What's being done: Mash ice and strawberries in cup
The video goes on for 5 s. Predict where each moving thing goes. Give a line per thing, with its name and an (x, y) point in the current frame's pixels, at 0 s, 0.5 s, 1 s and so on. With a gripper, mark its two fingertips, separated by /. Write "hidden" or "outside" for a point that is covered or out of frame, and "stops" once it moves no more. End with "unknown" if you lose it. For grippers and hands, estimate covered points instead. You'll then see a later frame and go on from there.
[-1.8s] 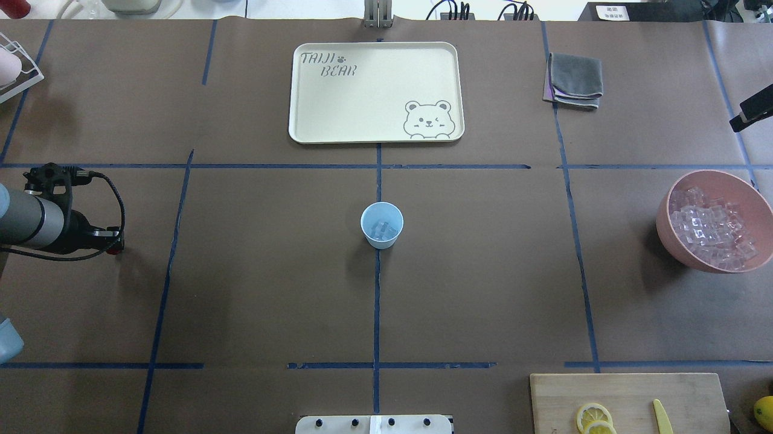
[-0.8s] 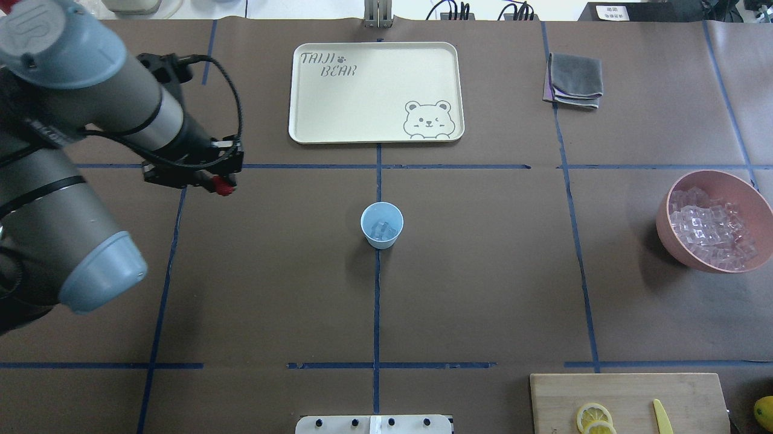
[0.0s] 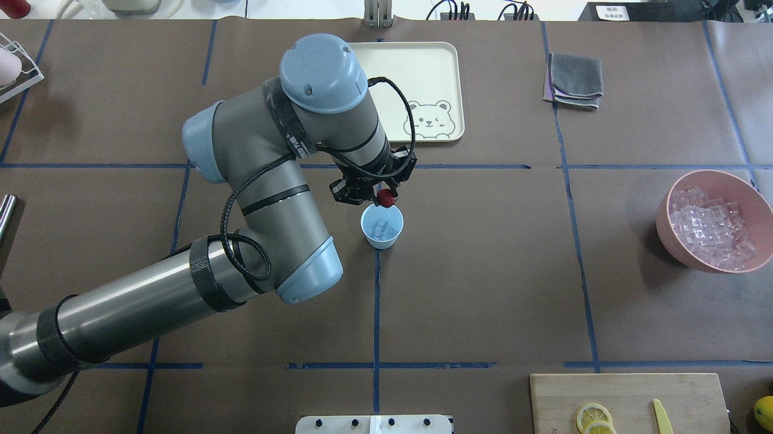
red strawberry: (385, 198) (390, 213) (386, 216) (378, 229) stops
robot's left gripper: (377, 201)/(393, 193) (382, 218)/(398, 211) (377, 219)/(393, 212) (367, 220)/(396, 207) (333, 208)/(379, 190) (237, 176)/(286, 166) (96, 169)/(148, 169) outside/(39, 190) outside/(21, 202) outside/(17, 211) outside/(21, 208)

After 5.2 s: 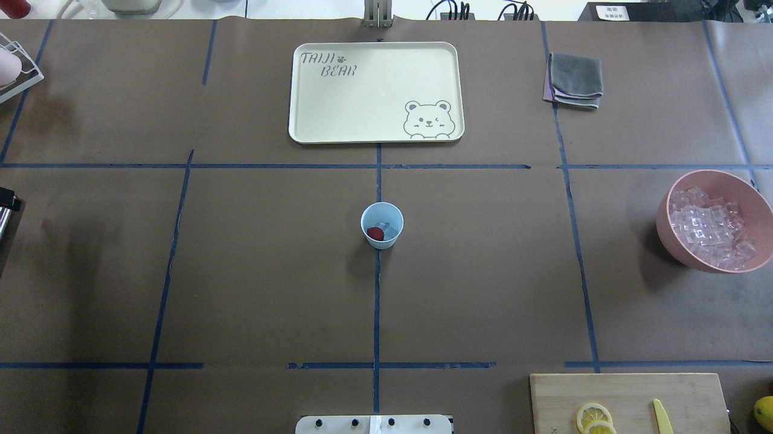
steel muddler with black tip: (0, 234) (0, 234) (0, 234) (0, 234) (1, 237) (12, 208) (25, 172) (52, 98) (168, 101) (252, 124) (310, 146)
robot's left gripper: outside/(22, 208) outside/(26, 212) outside/(30, 216) outside/(30, 218) (2, 219)/(24, 220) (17, 204)/(30, 205) (34, 146)/(47, 149) (58, 65)/(74, 72) (165, 59)/(179, 65) (265, 83)/(277, 91) (310, 101)/(321, 110)

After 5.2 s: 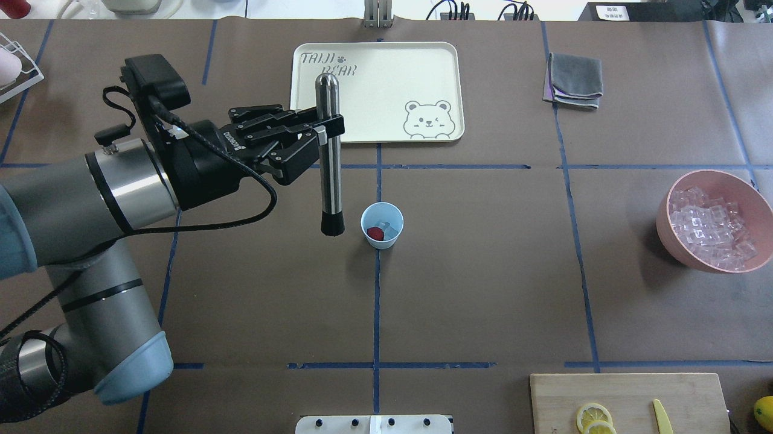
steel muddler with black tip: (330, 154) (343, 163) (352, 165) (364, 165) (372, 160) (379, 165) (380, 172) (379, 177) (379, 184) (383, 189) (383, 191)
robot's left gripper: (329, 112)/(341, 122) (343, 130)/(355, 141) (346, 132)/(357, 144) (362, 139)/(373, 151) (369, 132)/(382, 144) (377, 136)/(390, 148) (381, 144)/(393, 156) (377, 151)/(389, 162) (379, 161)/(390, 172) (383, 164)/(394, 175) (384, 165)/(395, 176)

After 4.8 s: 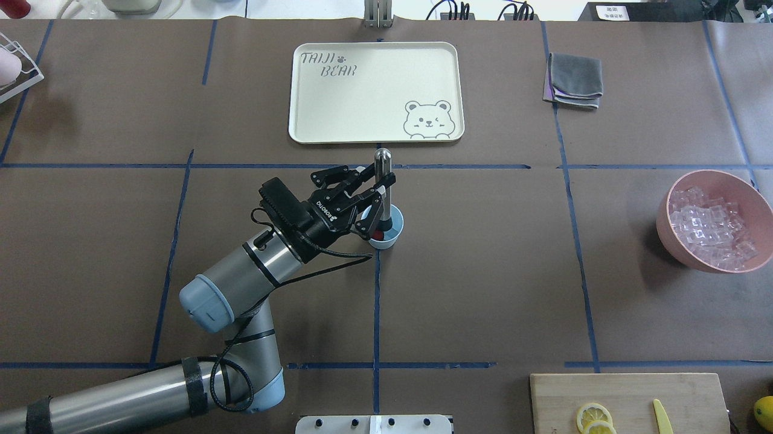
steel muddler with black tip: (384, 190) (383, 192) (382, 193) (383, 188) (354, 165) (324, 141) (277, 127) (206, 126) (132, 137) (82, 169) (38, 204)
robot's left gripper: (384, 165)/(395, 176) (383, 167)/(394, 177) (382, 168)/(394, 178) (383, 164)/(395, 175) (376, 137)/(388, 148) (332, 103)/(344, 116) (273, 90)/(283, 99) (212, 90)/(223, 94) (134, 101)/(145, 102) (81, 140)/(94, 138) (46, 174)/(60, 174)

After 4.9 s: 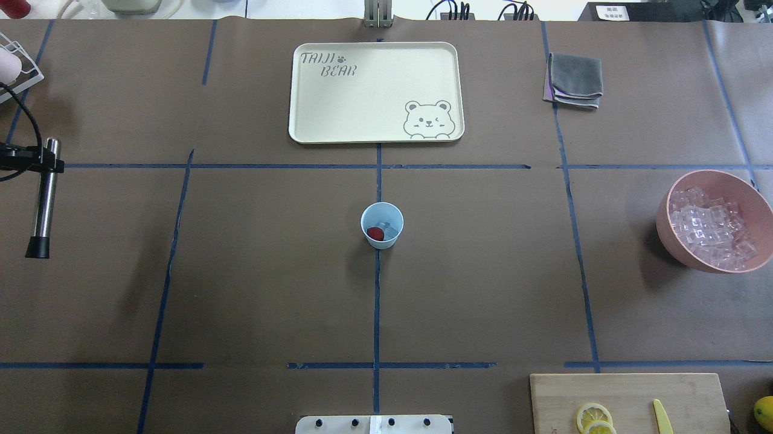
steel muddler with black tip: (45, 199) (11, 222) (4, 228) stops
robot's left gripper: (53, 167)/(67, 167) (21, 191)/(35, 193) (2, 204)/(17, 206) outside/(13, 210) outside/(17, 209) outside/(9, 205) outside outside outside stops

